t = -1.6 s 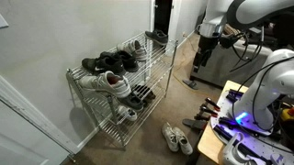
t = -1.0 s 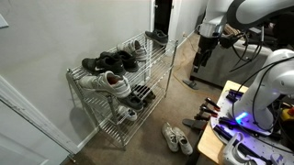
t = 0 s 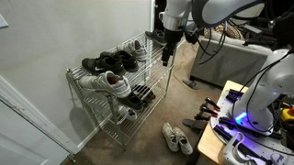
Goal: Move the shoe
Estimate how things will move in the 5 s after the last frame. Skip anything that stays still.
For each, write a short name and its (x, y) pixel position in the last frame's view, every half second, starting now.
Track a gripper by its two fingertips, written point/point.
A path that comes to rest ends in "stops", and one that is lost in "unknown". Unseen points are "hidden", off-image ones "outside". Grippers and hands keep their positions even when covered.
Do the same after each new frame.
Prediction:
gripper: (171, 55)/(165, 65) (147, 51)/(140, 59) (134, 60)/(127, 70) (129, 67)/(121, 76) (128, 67)/(121, 77) (128, 71)/(119, 81) (124, 79)/(114, 89) (118, 72)/(106, 81) (120, 66)/(108, 74) (125, 68)/(113, 76) (132, 70)/(121, 78)

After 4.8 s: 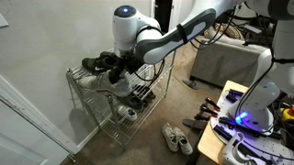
light gray sneaker: (107, 83) (107, 84) (108, 84) (109, 80) (113, 65) (117, 50) (131, 37) (147, 30) stops
gripper: (130, 69)/(118, 77) (131, 74)/(123, 81) (128, 80)/(125, 83) (129, 81)/(128, 82) (125, 66)/(123, 67) (137, 49)/(135, 50) (153, 40)/(151, 40) (165, 36)/(163, 36) (165, 37)/(164, 37) (165, 36)/(163, 36) (161, 35)/(160, 35)

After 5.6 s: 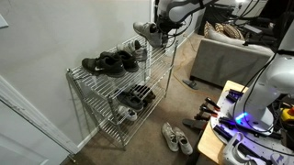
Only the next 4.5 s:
light gray sneaker: (149, 34) (149, 38) (147, 38) (145, 37) (145, 39) (148, 43) (151, 47) stops
gripper: (161, 38)/(160, 38) (161, 42)/(160, 42) (159, 42)/(157, 42) (156, 40)/(155, 40) (156, 38)/(154, 38) (159, 36)/(153, 37) (161, 34)/(152, 36) (161, 34)/(152, 36) (161, 34)/(150, 36) (159, 32)/(147, 34)

